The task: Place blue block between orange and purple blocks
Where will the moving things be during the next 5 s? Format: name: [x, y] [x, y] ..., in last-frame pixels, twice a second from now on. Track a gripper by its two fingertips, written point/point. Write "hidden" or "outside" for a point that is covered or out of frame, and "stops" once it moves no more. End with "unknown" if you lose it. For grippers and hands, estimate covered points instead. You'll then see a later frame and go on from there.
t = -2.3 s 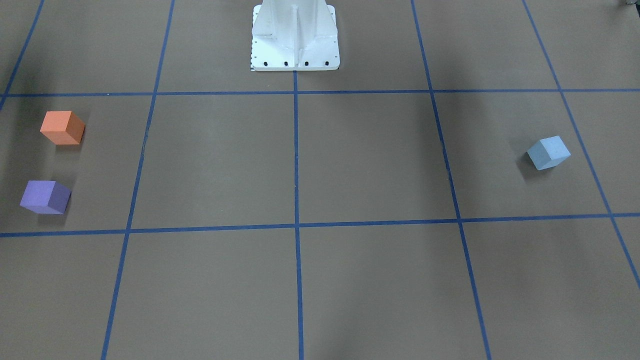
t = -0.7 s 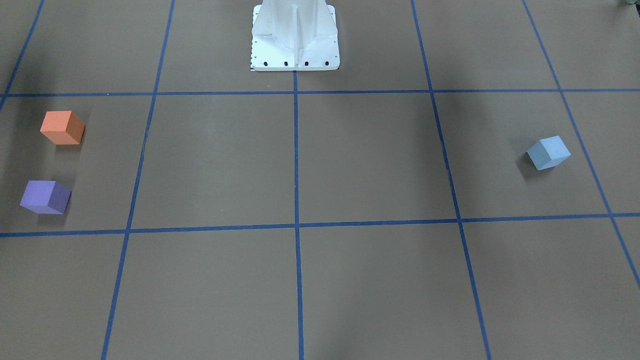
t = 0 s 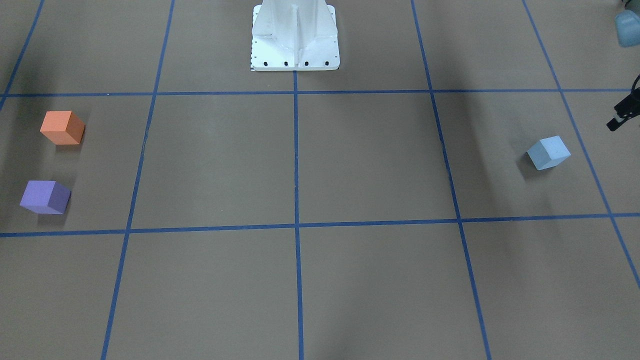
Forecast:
light blue block: [549, 153] [549, 153] [549, 153] [548, 153] [543, 150] [533, 148] [448, 154] [364, 161] [300, 165] [297, 165] [295, 165]
robot's left gripper: outside/[609, 130] [580, 139]/[552, 142] [572, 144]/[543, 148] [566, 154]/[537, 157] [560, 158]/[538, 159] [542, 155]/[522, 154] [481, 171]/[460, 168] [362, 168]/[341, 166] [308, 169]/[288, 169] [315, 169]/[281, 168] [387, 172]/[345, 165]

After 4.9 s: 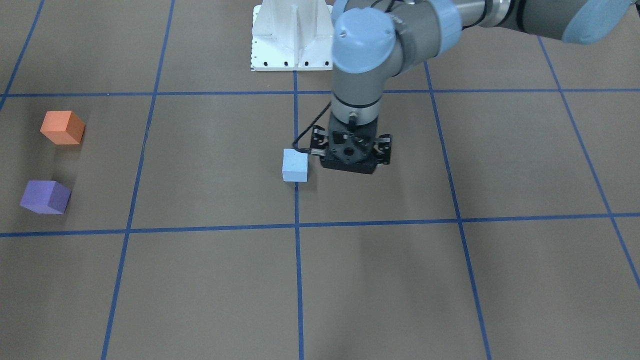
light blue block: [295, 165] [295, 165] [295, 165] [295, 165] [295, 165] [293, 165] [287, 164] [221, 159] [128, 153] [55, 148] [24, 147]
robot's left gripper: [369, 170]/[328, 163] [506, 185]/[458, 175] [617, 172]/[566, 165] outside outside outside outside outside outside stops
robot's right gripper: outside [85, 120]/[47, 137] [211, 133]/[169, 139] [288, 145]/[248, 145] [316, 159]/[280, 157] [315, 165]/[281, 163] [306, 169]/[285, 169] [244, 160]/[219, 161] [109, 155]/[79, 159] [42, 140]/[14, 144] [34, 149]/[12, 151]

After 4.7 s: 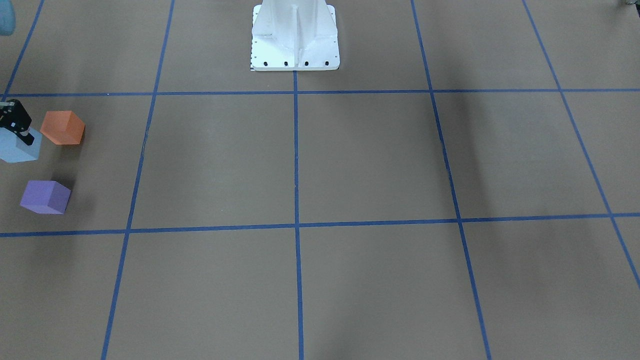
light blue block: [18, 145] [30, 150] [42, 155] [49, 157] stops
robot's right gripper: [33, 143]/[7, 146] [45, 153]/[24, 154] [59, 157]/[38, 157] [66, 158]/[40, 159] [63, 149]/[28, 153] outside outside outside stops

